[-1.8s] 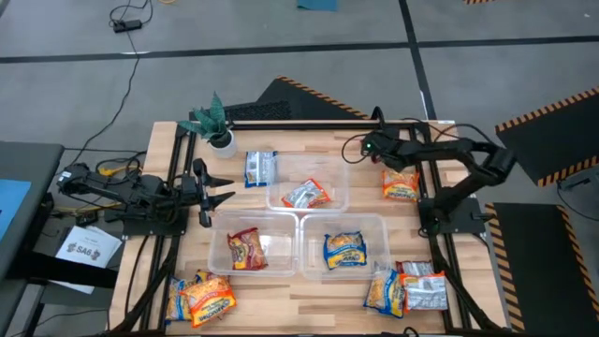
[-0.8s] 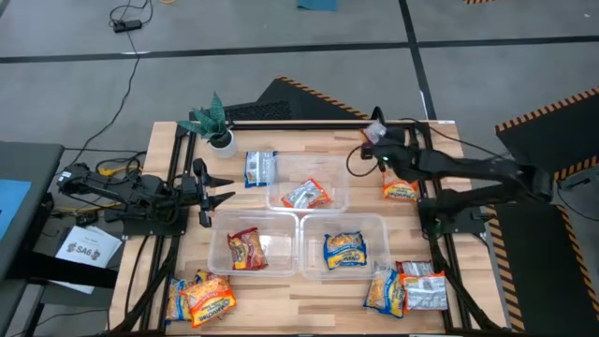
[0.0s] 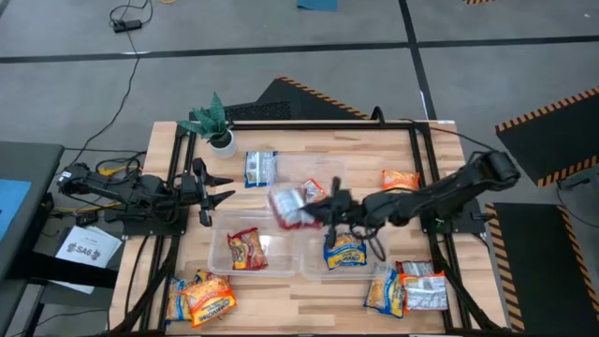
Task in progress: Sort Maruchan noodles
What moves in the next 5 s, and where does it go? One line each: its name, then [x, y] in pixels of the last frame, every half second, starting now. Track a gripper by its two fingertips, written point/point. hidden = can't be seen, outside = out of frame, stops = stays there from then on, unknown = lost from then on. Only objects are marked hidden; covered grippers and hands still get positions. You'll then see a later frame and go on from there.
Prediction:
dark red noodle packet: [293, 207] [268, 233] [276, 251] stops
orange noodle packet: [401, 185] [401, 185] [401, 185] [401, 185] [401, 185] [401, 185] hidden [400, 185] [399, 185] [390, 173] [378, 164]
robot's right gripper: [299, 208]/[299, 208] [271, 231]/[271, 229] [269, 245]/[269, 230] [306, 221]/[310, 203] [365, 170]/[376, 164] [391, 177]/[405, 177] [396, 181]/[409, 180] [392, 183]/[404, 181] [397, 183]/[397, 183] [391, 170]/[391, 170] [381, 160]/[381, 160]

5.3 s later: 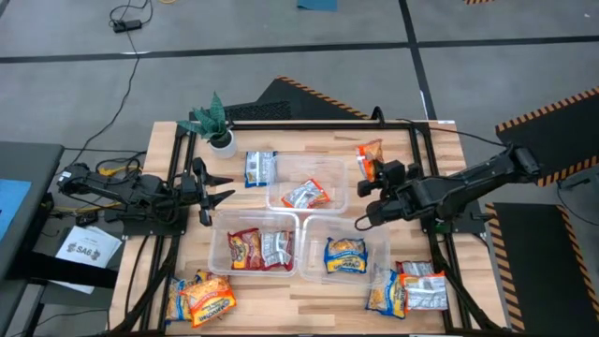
orange noodle packet: [371, 160] [338, 172] [307, 190] [306, 196] [307, 196] stops
robot's left gripper: [233, 180]/[235, 190] [233, 180]/[235, 190] [233, 180]/[235, 189] [233, 180]/[235, 189] [233, 180]/[235, 189] [235, 168]/[239, 176] [243, 166]/[247, 171] [243, 164]/[249, 167] [245, 165]/[251, 168] [250, 167]/[255, 169] [252, 165]/[252, 165]
robot's right gripper: [373, 160]/[373, 160] [342, 174]/[342, 174] [310, 187]/[311, 187] [308, 189]/[315, 179] [312, 187]/[320, 174] stops

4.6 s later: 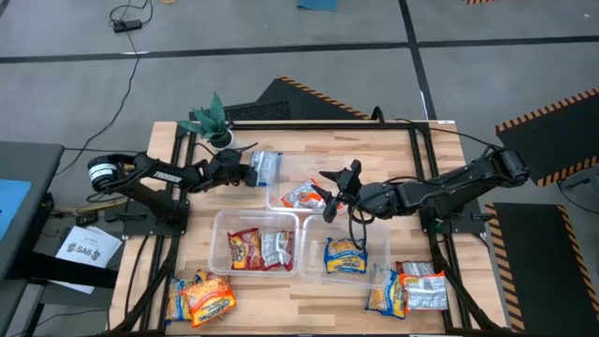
blue noodle packet: [265, 168] [265, 169] [265, 170] [263, 171] [256, 175] [234, 185] [224, 190] [224, 190] [224, 190] [229, 189] [231, 190]
robot's left gripper: [250, 167]/[254, 169] [251, 164]/[251, 164] [254, 165]/[254, 165] [268, 170]/[268, 170] [254, 179]/[254, 179] [226, 193]/[226, 193] [227, 183]/[227, 183] [221, 179]/[228, 184] [218, 177]/[230, 186] [216, 183]/[229, 192] [223, 191]/[227, 194]

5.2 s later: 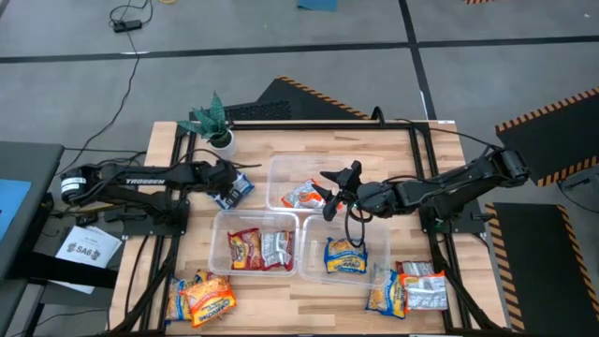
blue noodle packet: [231, 190] [234, 186] [242, 174] [260, 186] [279, 219] [315, 243] [330, 252] stops
robot's left gripper: [225, 194]/[226, 194] [231, 185]/[232, 186] [235, 168]/[235, 168] [257, 183]/[257, 183] [271, 211]/[271, 211] [318, 231]/[318, 231] [301, 210]/[301, 210] [230, 183]/[230, 183] [218, 184]/[218, 184] stops
robot's right gripper: [313, 184]/[321, 172] [313, 184]/[321, 172] [313, 184]/[321, 172] [312, 183]/[321, 171] [311, 180]/[320, 168] [311, 180]/[320, 168] [314, 183]/[323, 170] [322, 188]/[330, 174] [329, 223]/[331, 207] [398, 262]/[408, 252] [408, 290]/[416, 279]

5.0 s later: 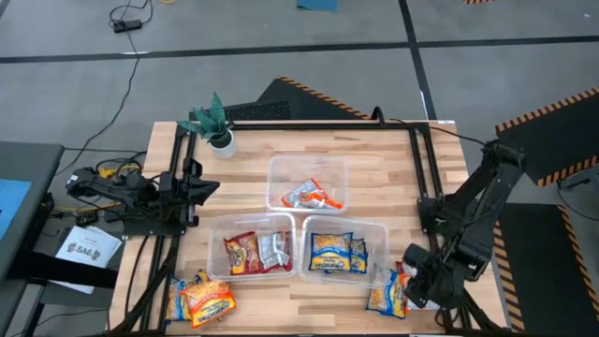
orange noodle packet: [424, 291] [424, 291] [424, 291] [421, 292] [407, 291] [366, 256] [312, 202] [291, 182] [293, 183] [291, 193] [291, 192]
robot's right gripper: [408, 290]/[416, 279] [416, 297]/[426, 286] [420, 292]/[429, 281] [421, 285]/[421, 284] [412, 297]/[412, 297] [374, 260]/[374, 260] [295, 194]/[295, 193] [293, 180]/[293, 180] [294, 177]/[295, 174] [303, 180]/[306, 168] [357, 217]/[357, 204]

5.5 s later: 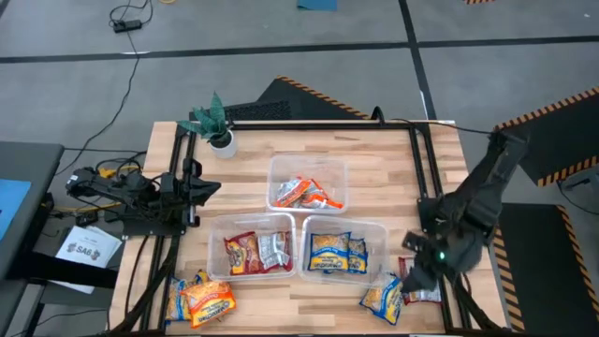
robot's right gripper: [401, 292]/[405, 285] [409, 299]/[419, 289] [405, 296]/[415, 286] [397, 294]/[408, 285] [399, 294]/[410, 284] [408, 296]/[408, 296] [402, 295]/[402, 294] [406, 297]/[408, 295] [409, 299]/[411, 297] [403, 297]/[408, 292] [404, 298]/[413, 285]

